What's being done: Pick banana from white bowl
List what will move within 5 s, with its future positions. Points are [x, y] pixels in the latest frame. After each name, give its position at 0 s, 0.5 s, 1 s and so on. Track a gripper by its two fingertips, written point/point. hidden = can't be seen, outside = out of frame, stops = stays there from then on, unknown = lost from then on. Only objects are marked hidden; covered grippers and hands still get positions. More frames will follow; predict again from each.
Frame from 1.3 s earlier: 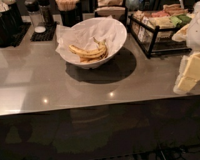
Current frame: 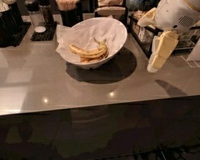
robot gripper: [151, 70]/[138, 24] [133, 63]/[118, 20] [127, 61]/[110, 19] [121, 56]/[106, 18] [112, 50]/[96, 18] [104, 49]/[89, 18] [101, 47]/[89, 15] [102, 45]/[91, 11] [105, 44]/[97, 8] [103, 45]/[96, 10] [101, 47]/[95, 16]

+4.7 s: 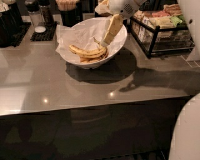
spotted yellow banana: [89, 52] [89, 52] [89, 52] [89, 52] [89, 52] [89, 52] [88, 51] [86, 49] [86, 47] [90, 40] [94, 43]
robot gripper: [103, 45]/[96, 10] [100, 48]/[95, 19] [98, 51]/[93, 27] [93, 51]/[89, 32] [90, 55]/[86, 37] [87, 59]/[83, 42] [85, 57]/[83, 45] [84, 55]/[83, 46] [85, 52]/[84, 43] [90, 46]/[88, 38] [95, 50]/[94, 41]

